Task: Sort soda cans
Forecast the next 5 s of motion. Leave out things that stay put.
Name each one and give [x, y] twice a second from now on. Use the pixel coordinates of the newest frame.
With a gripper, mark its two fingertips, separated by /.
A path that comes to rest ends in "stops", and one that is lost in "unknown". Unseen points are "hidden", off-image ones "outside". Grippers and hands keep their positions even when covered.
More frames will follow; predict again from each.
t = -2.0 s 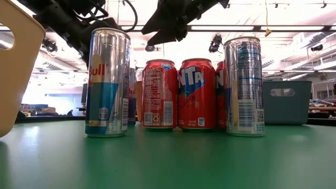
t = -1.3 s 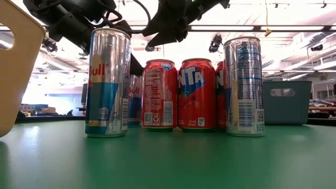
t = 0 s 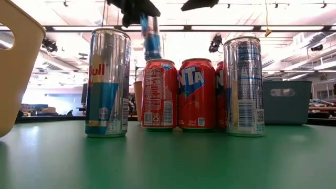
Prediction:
silver and blue Red Bull can: [151, 36] [174, 62] hidden hidden hidden hidden hidden hidden hidden hidden hidden
robot's left gripper: [157, 24]/[161, 16] [178, 54]/[184, 50] [184, 77]/[191, 75] [182, 87]/[189, 86] [183, 89]/[190, 88] [182, 90]/[191, 87] [184, 85]/[193, 82] [191, 58]/[193, 57] [172, 27]/[172, 27] [128, 8]/[128, 8] [124, 8]/outside
robot's right gripper: outside/[182, 9] [198, 27]/[199, 28] [205, 56]/[205, 56] [202, 54]/[202, 54] [201, 53]/[201, 53] [201, 53]/[201, 53] [201, 53]/[201, 53] [203, 39]/[203, 39] [202, 37]/[202, 37] [198, 25]/[198, 25] [198, 22]/[198, 22]

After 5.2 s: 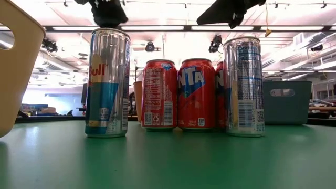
silver and blue Red Bull can: [108, 83] [108, 83] [109, 83] [109, 83] [111, 83] [114, 62] [132, 41] [148, 47] hidden hidden hidden
robot's left gripper: [127, 21]/outside [123, 37]/[104, 3] [124, 57]/[106, 31] [123, 67]/[104, 43] [129, 60]/[113, 38] [126, 52]/[114, 36] [143, 9]/outside [153, 43]/[156, 38] [159, 80]/[164, 78] [161, 88]/[166, 86] [158, 91]/[164, 90]

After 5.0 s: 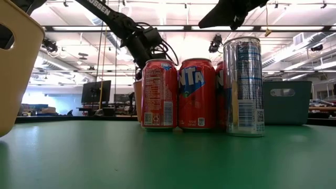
silver and blue Red Bull can: [244, 87] [244, 87] [244, 87] [244, 87] [244, 87] [231, 71] [216, 50] [200, 29] hidden hidden hidden
red Fanta can: [160, 95] [160, 95] [160, 95] [160, 95] [159, 95] [156, 95] [152, 96] [149, 96] stops
red Fanta can: [197, 95] [197, 95] [197, 95] [197, 95] [196, 95] [193, 96] [190, 97] [186, 99] [187, 103] [187, 108] [187, 112]
red Fanta can: [234, 96] [234, 96] [234, 96] [234, 96] [233, 96] [230, 96] [227, 96] [224, 97] stops
robot's left gripper: [158, 91]/[164, 90] [157, 89]/[165, 88] [161, 74]/[168, 72] [161, 54]/[163, 52] [140, 32]/[140, 26] [136, 36]/[136, 32] [136, 36]/[136, 32] [136, 36]/[136, 32] [136, 36]/[136, 32] [135, 37]/[136, 33] [134, 40]/[134, 36]
robot's right gripper: [199, 26]/[199, 26] [199, 26]/[199, 26] [202, 6]/[202, 8] [228, 8]/[219, 25] [236, 50]/[227, 62] [235, 50]/[229, 59] [236, 26]/[228, 38] outside/[197, 7] [180, 33]/[185, 35] [175, 79]/[180, 79] [172, 86]/[178, 85]

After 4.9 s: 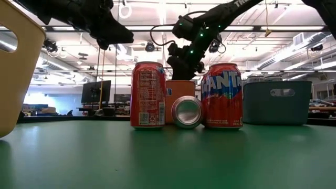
yellow plastic basket: [15, 68] [15, 68] [15, 68] [15, 68] [15, 68] [15, 68] [15, 68] [19, 67] [20, 69] [22, 71] [22, 71]
robot's left gripper: [134, 41]/[134, 36] [134, 39]/[133, 34] [134, 38]/[133, 33] [97, 11]/[92, 5] outside outside outside outside [38, 69]/[37, 69] [62, 70]/[45, 69] [29, 45]/[28, 45]
robot's right gripper: [172, 86]/[178, 85] [171, 86]/[178, 85] [172, 79]/[180, 78] [178, 40]/[183, 42] [178, 25]/[180, 31] [180, 30]/[182, 35] [180, 30]/[182, 35] [181, 31]/[182, 35] [186, 29]/[186, 35] [187, 24]/[187, 30] [187, 25]/[187, 31]

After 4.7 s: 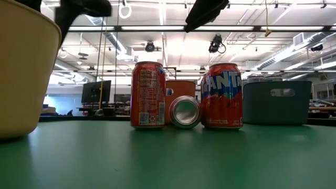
yellow plastic basket: [22, 71] [23, 74] [30, 84] [38, 86] [46, 89] [55, 92] [64, 96] [71, 97] stops
robot's left gripper: [58, 50]/[39, 47] [12, 62]/[12, 62] [71, 86]/[71, 86] [104, 60]/[104, 60] outside outside [35, 70]/[35, 70] [87, 8]/[87, 8] [123, 13]/[123, 12] [146, 50]/[144, 37] [147, 60]/[149, 45]
robot's right gripper: [187, 24]/[186, 30] [187, 25]/[186, 31] [184, 28]/[185, 33] [183, 28]/[184, 33] [184, 22]/[185, 29] [183, 15]/[183, 23] [182, 17]/[183, 24] [166, 19]/[167, 29] [160, 18]/[163, 31] [162, 18]/[165, 31] [163, 20]/[165, 32]

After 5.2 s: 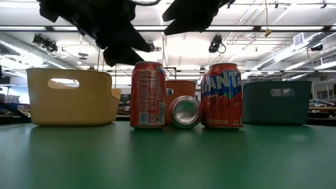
robot's left gripper: [148, 65]/[151, 51] [151, 70]/[154, 56] [148, 66]/[152, 56] [151, 70]/[153, 61] [150, 58]/[148, 45] [154, 78]/[153, 69] [157, 78]/[156, 69] [155, 76]/[153, 66] [152, 69]/[149, 57] [144, 51]/[140, 41] [142, 45]/[142, 44]
robot's right gripper: [163, 21]/[166, 32] [164, 22]/[166, 33] [165, 24]/[167, 35] [169, 43]/[171, 53] [169, 43]/[171, 53] [171, 47]/[173, 56] [171, 47]/[173, 57] [172, 48]/[174, 57] [172, 48]/[174, 57] [172, 49]/[174, 58] [173, 51]/[175, 60]

